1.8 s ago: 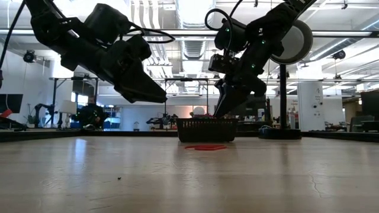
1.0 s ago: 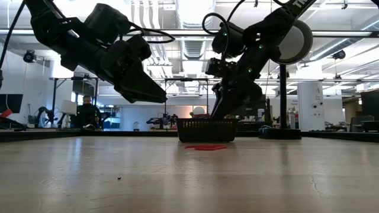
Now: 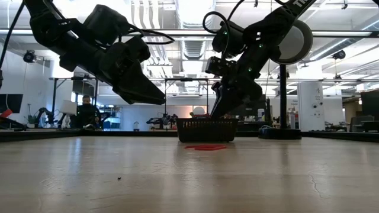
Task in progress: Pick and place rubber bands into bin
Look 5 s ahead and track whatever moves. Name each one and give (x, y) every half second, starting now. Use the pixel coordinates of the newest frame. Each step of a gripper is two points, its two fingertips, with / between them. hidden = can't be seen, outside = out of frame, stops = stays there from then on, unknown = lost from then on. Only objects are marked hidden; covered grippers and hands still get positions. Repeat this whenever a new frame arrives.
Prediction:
robot's left gripper: (165, 103)/(164, 98) (165, 103)/(164, 98) (165, 103)/(164, 98) (165, 103)/(164, 98) (165, 103)/(163, 98) (164, 103)/(163, 99) (164, 103)/(163, 99) (164, 103)/(163, 99) (164, 103)/(163, 99) (165, 90)/(157, 85) (187, 110)/(180, 110)
robot's right gripper: (211, 120)/(211, 120) (211, 119)/(210, 119) (211, 119)/(210, 119) (211, 119)/(210, 118) (207, 114)/(206, 114) (210, 116)/(209, 116) (210, 122)/(209, 122) (206, 117)/(205, 117) (206, 113)/(204, 113) (218, 83)/(217, 84) (243, 73)/(239, 76)

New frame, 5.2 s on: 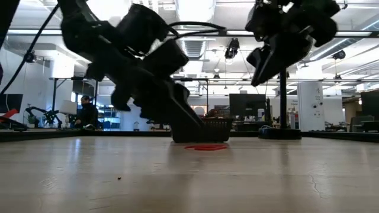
red rubber band: (206, 147) (209, 146) (209, 146) (206, 118) (200, 107) (194, 112) hidden hidden hidden hidden hidden
robot's left gripper: (201, 126)/(196, 127) (208, 151)/(207, 152) (200, 152)/(200, 152) (201, 110)/(201, 110) (199, 93)/(199, 93) (192, 102)/(192, 102) (191, 112)/(191, 112) (197, 102)/(199, 102) (192, 46)/(194, 44) (159, 30)/(160, 27) (150, 34)/(150, 32)
robot's right gripper: (258, 81)/(252, 84) (273, 91)/(266, 95) (282, 104)/(275, 106) (282, 104)/(275, 107) (275, 99)/(269, 102) (275, 99)/(269, 102) (271, 99)/(266, 102) (273, 100)/(266, 102) (229, 31)/(227, 32) (258, 24)/(258, 27) (274, 49)/(273, 53)

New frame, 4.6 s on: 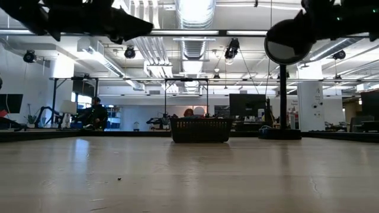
robot's left gripper: (154, 30)/(154, 28) (148, 41)/(148, 39) (131, 55)/(130, 52) (118, 55)/(117, 51) (120, 64)/(118, 61) (124, 58)/(122, 55) (119, 52)/(116, 48) (107, 49)/(103, 44) (100, 48)/(95, 43) (95, 60)/(89, 55) (94, 62)/(87, 57)
robot's right gripper: (264, 34)/(264, 37) (278, 51)/(277, 54) (286, 54)/(283, 58) (286, 56)/(283, 60) (285, 59)/(283, 62) (285, 59)/(283, 62) (285, 62)/(283, 65) (285, 62)/(283, 65) (285, 65)/(283, 68) stops

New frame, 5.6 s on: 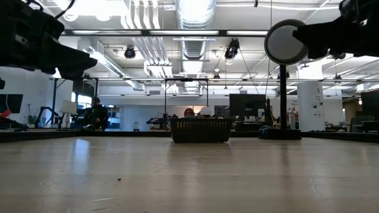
robot's right gripper: (295, 31)/(291, 34) (301, 39)/(297, 42) (302, 52)/(297, 54) stops

